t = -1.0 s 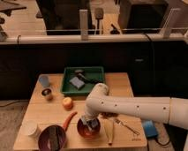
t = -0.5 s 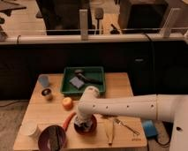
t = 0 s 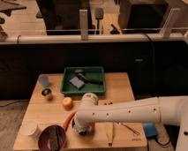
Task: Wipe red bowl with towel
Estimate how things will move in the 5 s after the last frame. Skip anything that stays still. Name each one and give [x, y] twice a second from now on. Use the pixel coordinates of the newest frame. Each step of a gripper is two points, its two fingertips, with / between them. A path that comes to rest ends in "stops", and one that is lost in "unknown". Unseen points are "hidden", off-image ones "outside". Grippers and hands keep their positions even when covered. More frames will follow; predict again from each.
red bowl: [83, 124] [83, 125] [85, 125] [84, 123] [82, 122] [80, 123] stops
white towel: [79, 126] [84, 128] [84, 122] [80, 120] [78, 122] [80, 123] stops
robot's right gripper: [79, 127]/[78, 125] [87, 123]/[86, 122] [89, 115]/[88, 113] [78, 114]/[77, 112] [75, 123]/[75, 121] [79, 126]/[79, 124] [83, 117]/[83, 116] [83, 113]/[82, 112] stops

